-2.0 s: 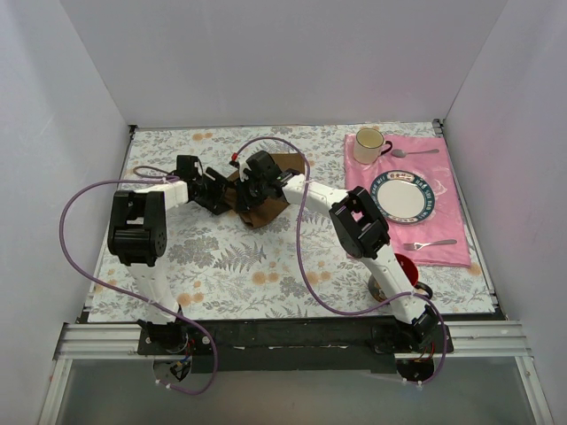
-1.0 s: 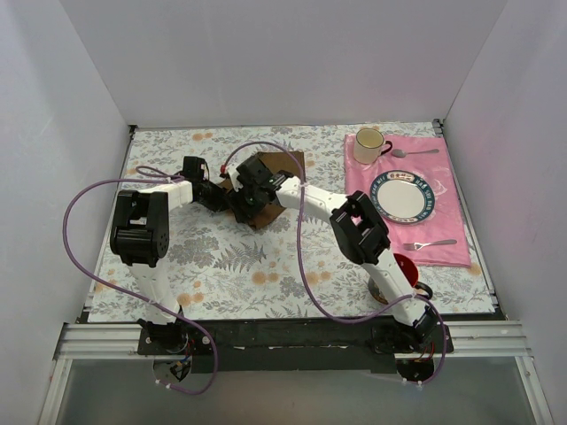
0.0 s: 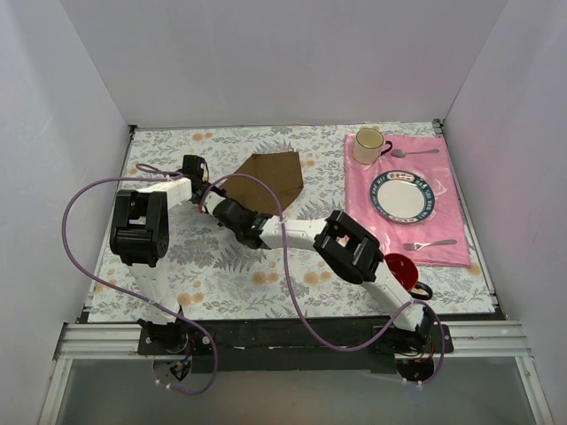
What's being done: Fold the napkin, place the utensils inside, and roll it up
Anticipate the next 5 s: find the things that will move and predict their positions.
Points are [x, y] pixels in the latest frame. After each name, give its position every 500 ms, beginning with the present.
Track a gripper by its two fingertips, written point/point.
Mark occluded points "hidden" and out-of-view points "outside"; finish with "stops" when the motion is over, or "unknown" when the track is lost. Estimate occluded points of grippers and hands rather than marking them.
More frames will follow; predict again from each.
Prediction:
brown napkin: [263, 185] [264, 187] [267, 189] [270, 191] [272, 192] [274, 196] [276, 199] [276, 199] [278, 197] [281, 198] [283, 199]
robot's left gripper: [233, 210]/[234, 208] [223, 216]/[232, 204] [218, 214]/[233, 193] [226, 225]/[242, 203] [233, 212]/[242, 200] [237, 210]/[238, 208] [238, 216]/[239, 214] [237, 216]/[239, 215] [223, 197]/[237, 183] [249, 209]/[252, 205] [255, 209]/[257, 206]
robot's right gripper: [245, 213]/[245, 213] [244, 213]/[244, 213] [252, 216]/[252, 216] [254, 217]/[254, 217] [254, 217]/[254, 217] [251, 220]/[252, 219] [244, 232]/[254, 221] [249, 224]/[249, 224] [258, 221]/[259, 221] stops

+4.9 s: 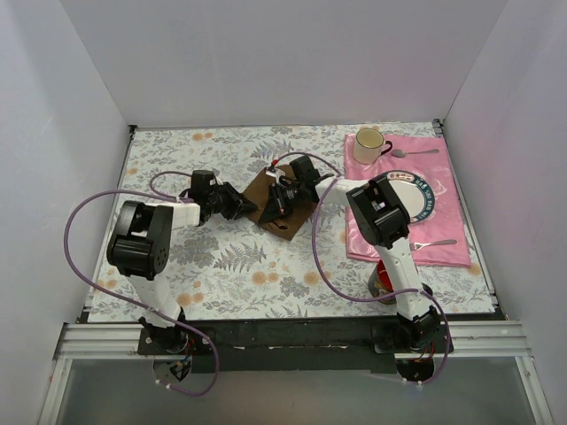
robot's right gripper: [260, 224]/[261, 224] [258, 221]/[263, 221] [267, 214]/[278, 210] [270, 233]/[285, 220] [273, 233]/[285, 220] [282, 227]/[291, 219] [286, 224]/[294, 218] [288, 223]/[295, 218] [291, 220]/[294, 218] [278, 208]/[293, 194] [269, 221]/[275, 212]

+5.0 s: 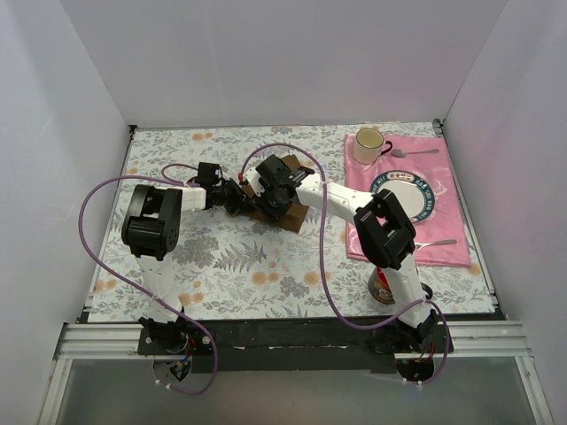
brown napkin: [279, 194] [278, 193] [276, 193] [267, 197] [255, 214] [256, 217] [258, 218] [259, 220] [252, 216] stops
robot's left gripper: [258, 208]/[258, 207] [258, 208]/[258, 207] [257, 207]/[258, 206] [238, 196]/[246, 188] [212, 216]/[226, 201] [223, 238]/[235, 222] [231, 232]/[233, 229] [231, 233]/[233, 230] [228, 234]/[230, 232] [228, 233]/[230, 231] [216, 229]/[233, 215]
robot's right gripper: [269, 221]/[275, 213] [270, 227]/[277, 216] [272, 222]/[275, 217] [258, 226]/[262, 223] [245, 235]/[248, 234] [243, 239]/[246, 238] [241, 241]/[245, 241] [236, 246]/[248, 236] [245, 251]/[254, 235] [246, 247]/[249, 243] [246, 241]/[248, 239]

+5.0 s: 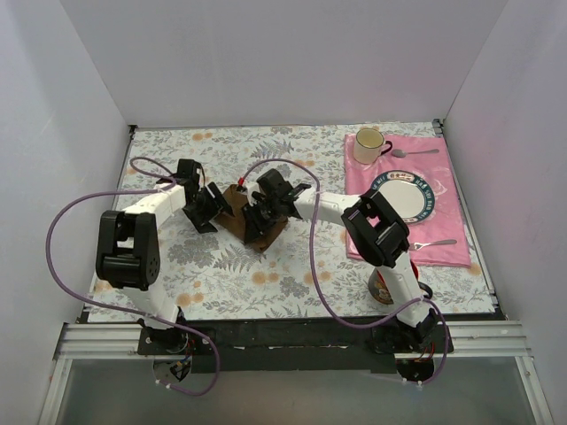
robot's left gripper: [216, 229]/[233, 215] [227, 213]/[234, 207] [236, 217]/[238, 215] [238, 216]/[240, 215] [240, 216]/[241, 215] [240, 216]/[241, 215] [240, 216]/[242, 215] [239, 216]/[241, 214] [211, 210]/[226, 196] [228, 231]/[242, 216] [233, 226]/[245, 211]
robot's right gripper: [246, 241]/[248, 239] [248, 238]/[250, 238] [251, 237]/[253, 237] [247, 231]/[258, 227] [266, 238]/[270, 235] [264, 239]/[277, 224] [246, 238]/[256, 219] [250, 230]/[251, 228] stops

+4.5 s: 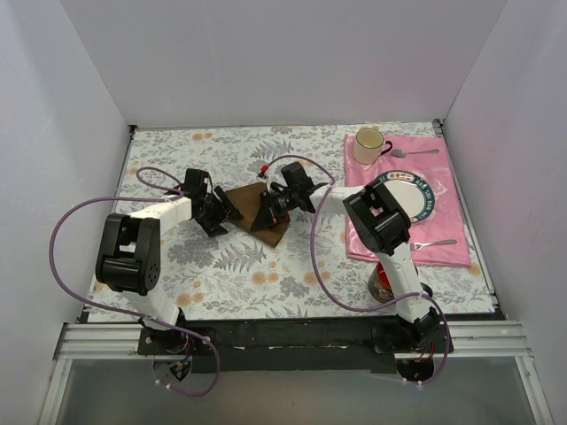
robot's left gripper: [228, 231]/[242, 216] [233, 226]/[245, 211] [238, 219]/[240, 217] [235, 224]/[237, 221] [228, 227]/[239, 216] [229, 220]/[242, 207] [242, 214]/[247, 208] stops
robot's right gripper: [253, 230]/[253, 230] [253, 231]/[253, 231] [246, 235]/[254, 229] [247, 240]/[259, 225] [251, 234]/[253, 231] [252, 231]/[254, 230] [253, 232]/[254, 233] [254, 226]/[265, 221] [266, 228]/[273, 221] [269, 223]/[278, 214] [260, 229]/[268, 210]

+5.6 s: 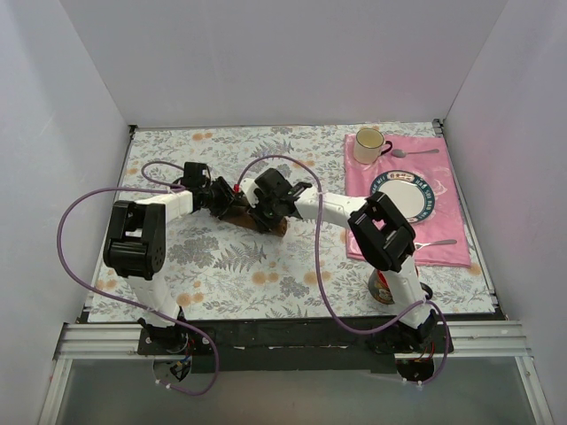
robot's left gripper: [238, 212]/[245, 205] [212, 219]/[229, 205] [225, 231]/[240, 215] [232, 221]/[235, 218] [233, 221]/[236, 218] [235, 221]/[238, 218] [223, 225]/[239, 210] [229, 224]/[245, 209] [238, 207]/[245, 200] stops
robot's right gripper: [260, 229]/[262, 226] [251, 234]/[254, 234] [248, 239]/[251, 239] [244, 237]/[252, 235] [241, 243]/[255, 225] [251, 231]/[253, 228] [251, 230]/[255, 227] [252, 228]/[255, 229] [254, 229]/[256, 230] [256, 228]/[262, 227] [274, 236]/[284, 231]

